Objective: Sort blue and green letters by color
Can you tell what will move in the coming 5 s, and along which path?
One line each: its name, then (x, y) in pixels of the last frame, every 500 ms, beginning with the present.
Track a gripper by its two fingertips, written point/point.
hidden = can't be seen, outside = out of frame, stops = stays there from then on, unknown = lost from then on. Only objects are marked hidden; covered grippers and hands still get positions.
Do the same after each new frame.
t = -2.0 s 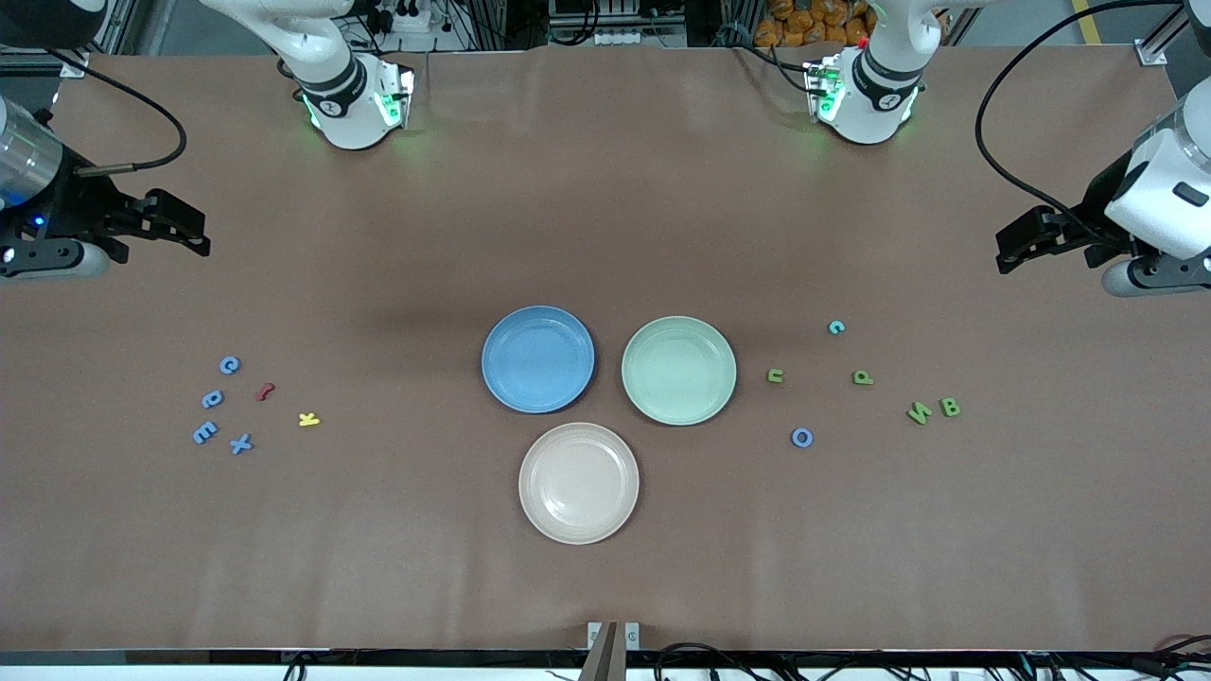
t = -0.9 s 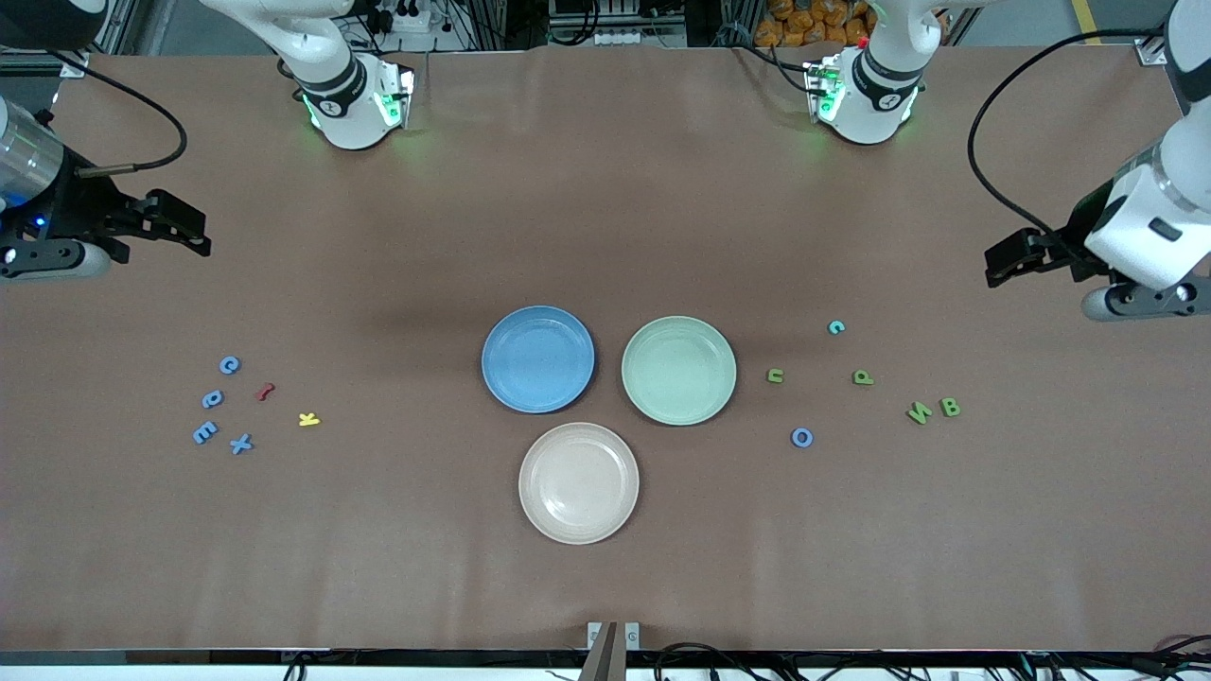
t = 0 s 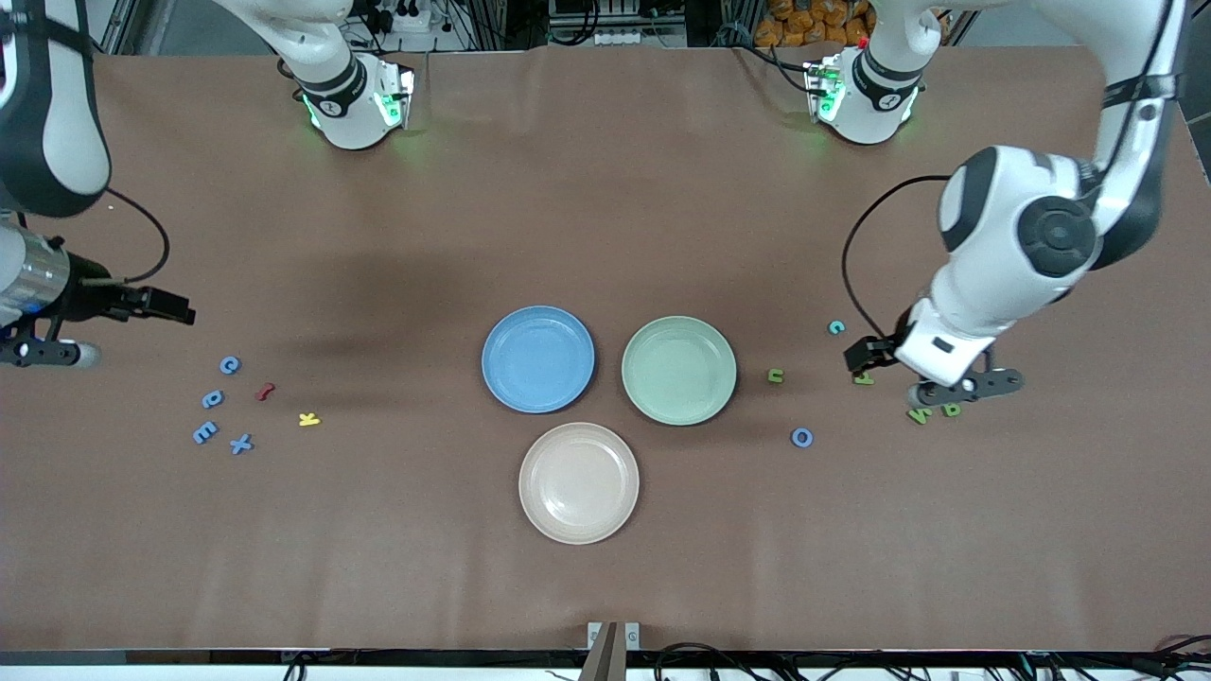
blue letter G: (229, 365) (229, 365) (229, 365) (229, 365) hidden hidden hidden hidden hidden hidden (507, 365)
robot's left gripper: (858, 371)/(917, 361) (800, 375)/(851, 366) (761, 379)/(809, 373) (756, 369)/(805, 367) (754, 371)/(801, 370) (753, 375)/(797, 373) (767, 378)/(781, 378) (780, 387)/(795, 387) (735, 365)/(750, 363) (690, 363)/(706, 360) (689, 381)/(736, 368)
robot's right gripper: (131, 313)/(191, 316) (138, 345)/(191, 348) (172, 359)/(215, 361) (190, 369)/(229, 372) (201, 366)/(239, 370) (209, 363)/(239, 366) (218, 363)/(235, 365) (286, 361)/(303, 367) (411, 351)/(425, 360) (495, 341)/(509, 352) (444, 349)/(477, 378)

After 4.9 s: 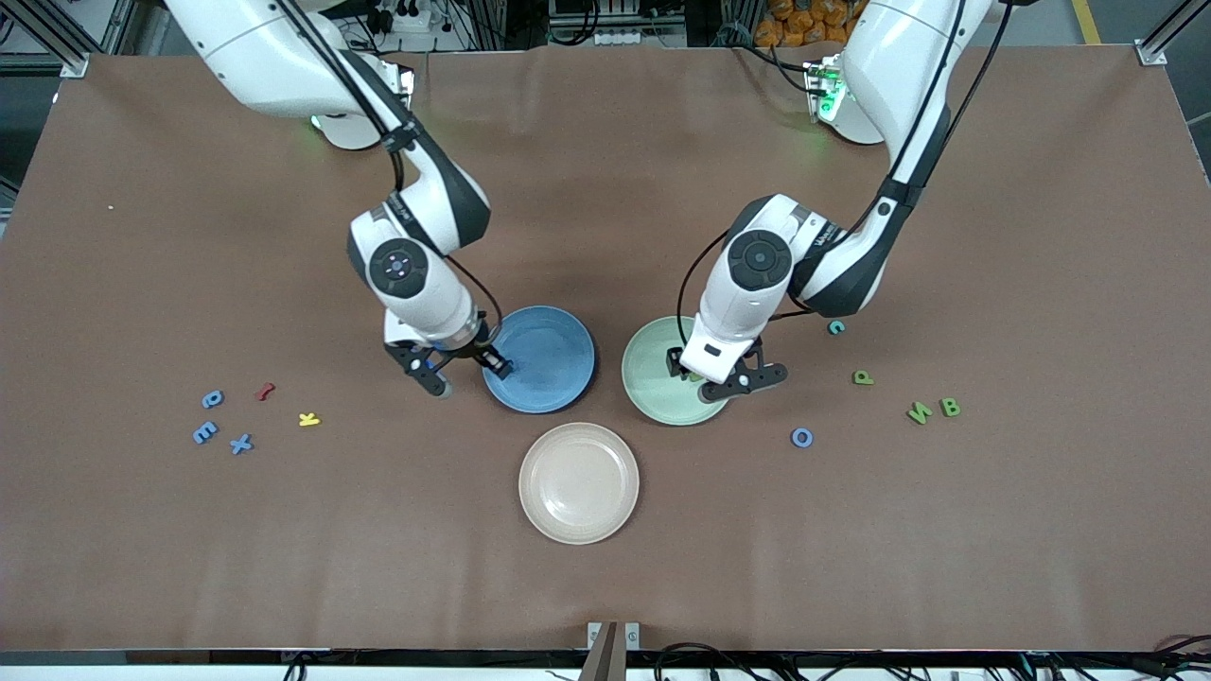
green looped letter: (863, 378) (863, 378) hidden (863, 378) (863, 378) (863, 378) (863, 378) (863, 378) hidden hidden (696, 379)
robot's left gripper: (683, 375)/(722, 364) (749, 393)/(800, 384) (819, 385)/(871, 384) (841, 379)/(891, 381) (841, 377)/(890, 380) (839, 376)/(886, 380) (844, 378)/(880, 380) (853, 380)/(872, 382) (842, 383)/(861, 383) (749, 367)/(768, 364) (700, 378)/(720, 371)
robot's right gripper: (476, 348)/(501, 370) (291, 347)/(340, 371) (148, 362)/(204, 360) (124, 392)/(177, 380) (180, 406)/(221, 394) (187, 405)/(224, 395) (199, 405)/(217, 400) (226, 393)/(245, 391) (361, 382)/(380, 386) (463, 356)/(480, 364) (506, 345)/(528, 357)

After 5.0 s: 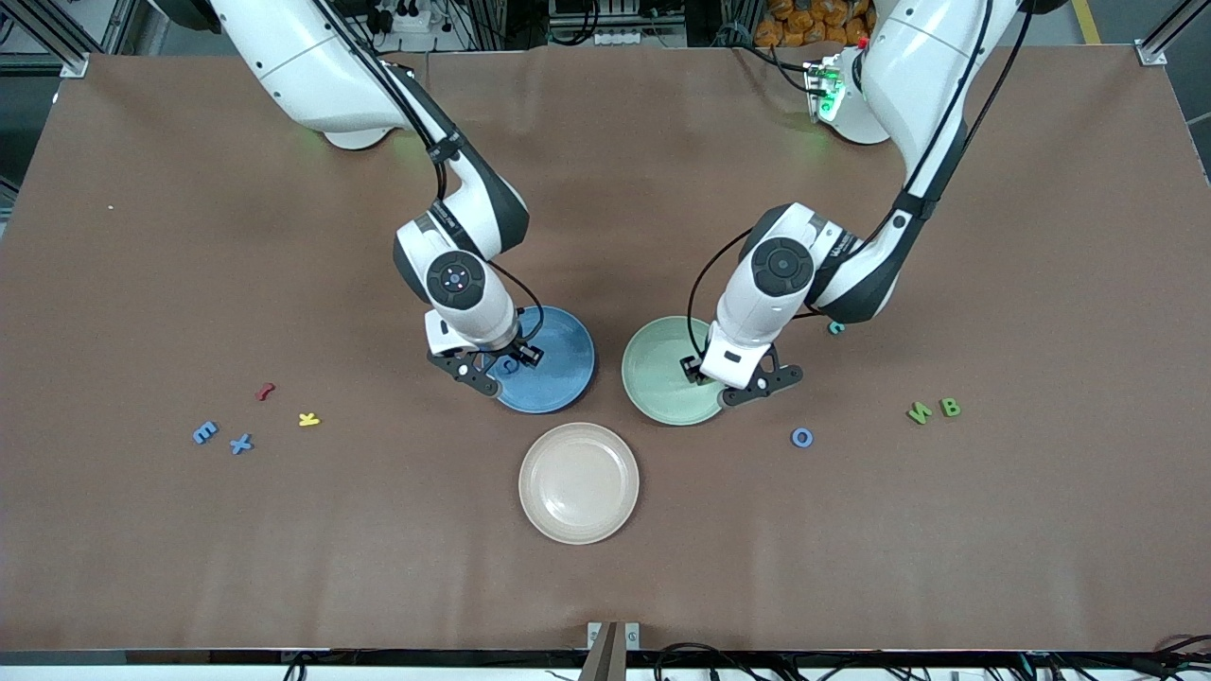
robot's left gripper: (698, 379)/(720, 371) (713, 397)/(757, 376) (802, 410)/(840, 377) (876, 422)/(905, 381) (916, 432)/(942, 391) (917, 434)/(939, 394) (907, 433)/(929, 395) (907, 434)/(929, 395) (910, 432)/(927, 398) (912, 430)/(919, 414) (911, 430)/(918, 414)
robot's right gripper: (503, 346)/(528, 360) (425, 365)/(468, 391) (257, 395)/(306, 406) (150, 411)/(203, 403) (155, 430)/(202, 413) (167, 433)/(209, 417) (172, 438)/(211, 423) (184, 441)/(218, 427) (190, 440)/(218, 429) (188, 445)/(211, 436) (248, 442)/(271, 438)

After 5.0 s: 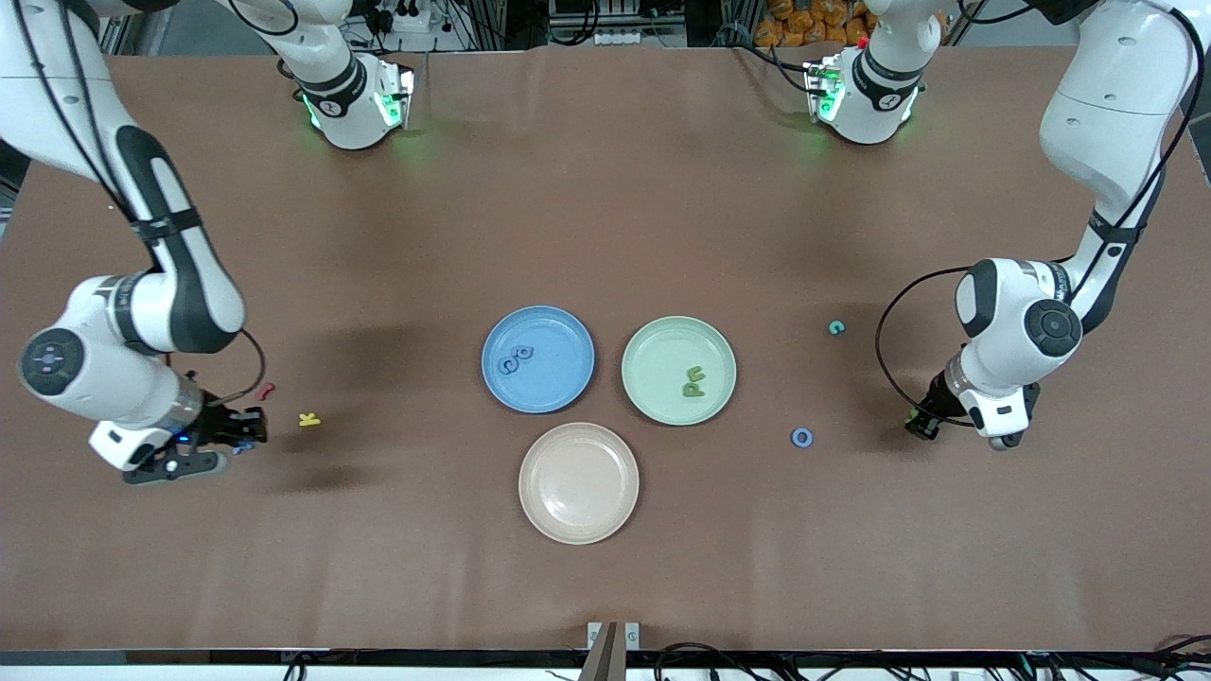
green letter N: (918, 418) hidden hidden (693, 384) stops
robot's left gripper: (911, 430)/(919, 414) (880, 419)/(889, 406) (789, 404)/(799, 390) (704, 380)/(713, 365) (688, 390)/(707, 359) (725, 403)/(758, 367) (820, 417)/(863, 389) (902, 412)/(952, 396) (926, 407)/(974, 398) (929, 400)/(976, 393) (933, 398)/(979, 393)
robot's right gripper: (237, 442)/(261, 437) (382, 424)/(404, 427) (489, 375)/(511, 381) (496, 357)/(526, 368) (367, 388)/(415, 408) (216, 399)/(266, 408) (175, 425)/(224, 428) (209, 436)/(251, 436) (212, 442)/(252, 438) (219, 445)/(250, 442) (227, 446)/(245, 444)

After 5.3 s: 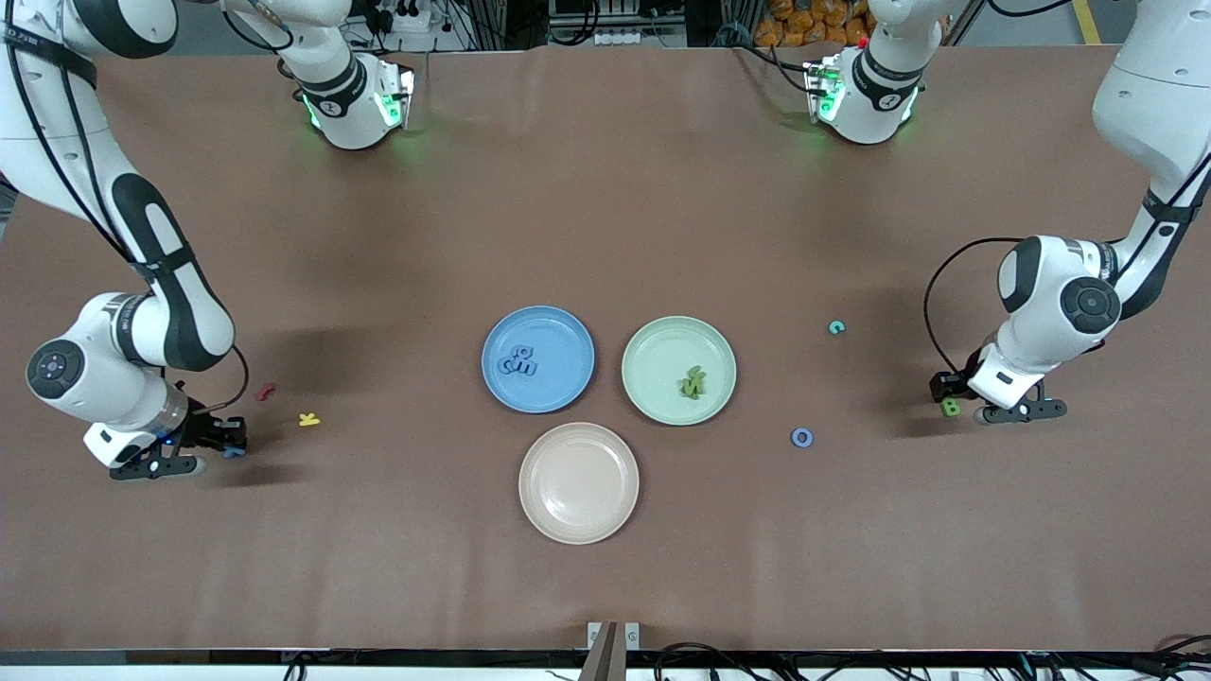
blue letter X: (233, 450) (287, 444) (409, 419) (474, 404) (514, 395) (553, 386) stops
green letter B: (950, 407) (955, 411) (956, 412) (934, 411) (904, 409) (875, 407) (786, 384) (710, 361) (679, 353) stops
robot's left gripper: (938, 399)/(971, 396) (947, 404)/(959, 403) (948, 406)/(960, 405) (948, 409)/(960, 408) (947, 414)/(959, 413) (886, 406)/(898, 403) (768, 374)/(780, 368) (698, 353)/(708, 346) (690, 374)/(720, 354) (791, 404)/(839, 384) (886, 391)/(943, 380)
robot's right gripper: (223, 446)/(241, 444) (255, 436)/(272, 436) (406, 412)/(423, 418) (514, 359)/(530, 367) (497, 342)/(532, 360) (387, 321)/(439, 348) (238, 259)/(304, 277) (90, 225)/(167, 239) (61, 221)/(139, 231) (78, 226)/(154, 232) (106, 236)/(177, 239)

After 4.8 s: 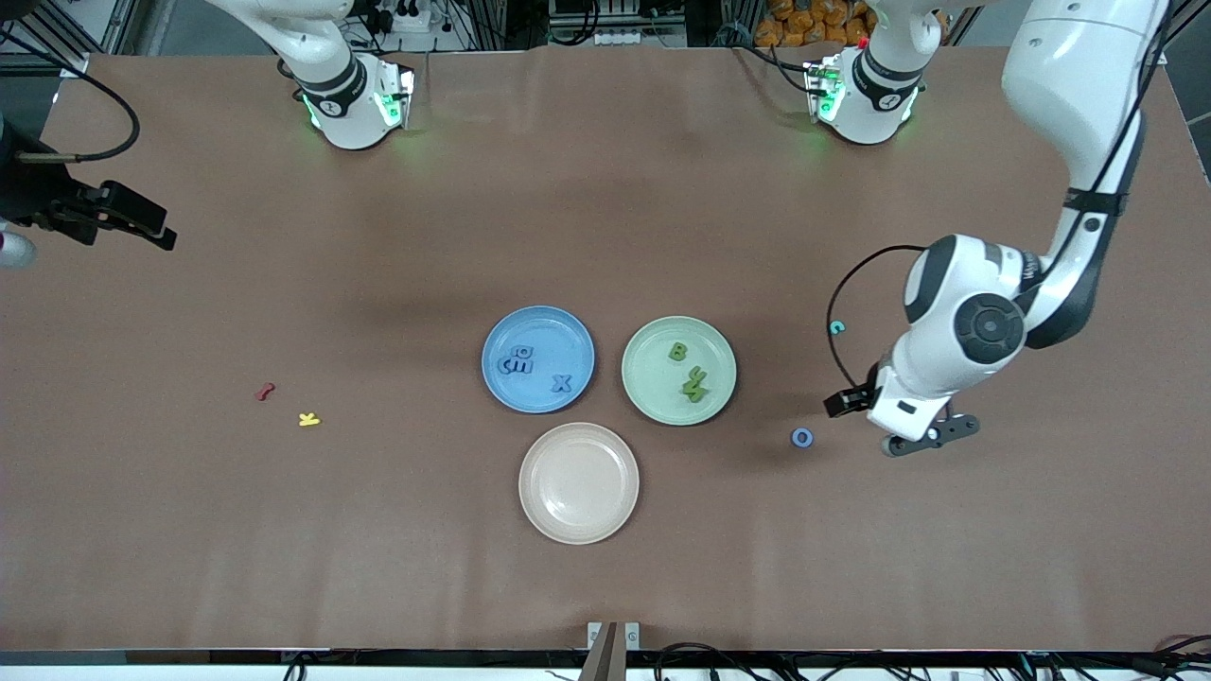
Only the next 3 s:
robot's left gripper: (839, 411)/(891, 396) (931, 356)/(996, 348) (1014, 270)/(1096, 263) (1013, 251)/(1097, 252) (996, 241)/(1082, 244) stops

